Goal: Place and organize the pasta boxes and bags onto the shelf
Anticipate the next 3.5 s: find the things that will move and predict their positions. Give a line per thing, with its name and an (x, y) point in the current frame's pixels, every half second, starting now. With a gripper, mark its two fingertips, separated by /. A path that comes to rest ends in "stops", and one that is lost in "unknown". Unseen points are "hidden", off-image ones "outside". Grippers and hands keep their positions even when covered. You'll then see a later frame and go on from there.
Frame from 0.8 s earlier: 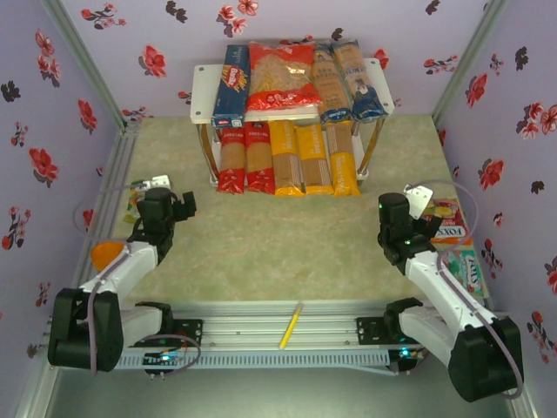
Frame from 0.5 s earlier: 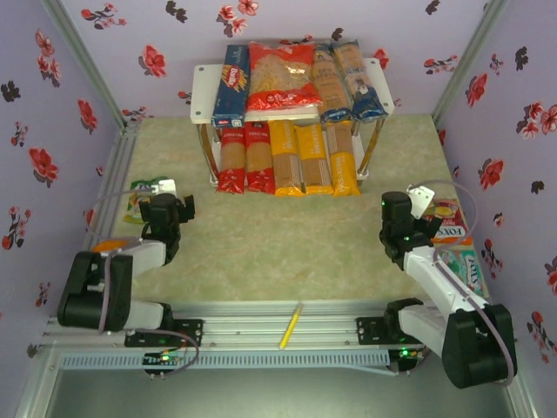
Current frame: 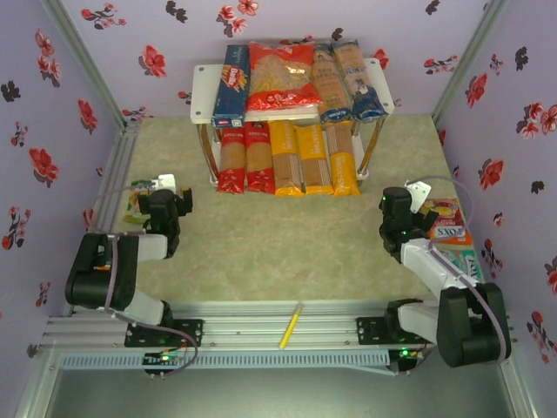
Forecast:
robot's left gripper: (149, 192)/(180, 189) (156, 209)/(187, 207) (152, 197)/(183, 195) stops
robot's right gripper: (399, 195)/(428, 210) (384, 192)/(414, 203) (373, 184)/(403, 189) (376, 187)/(406, 193) stops

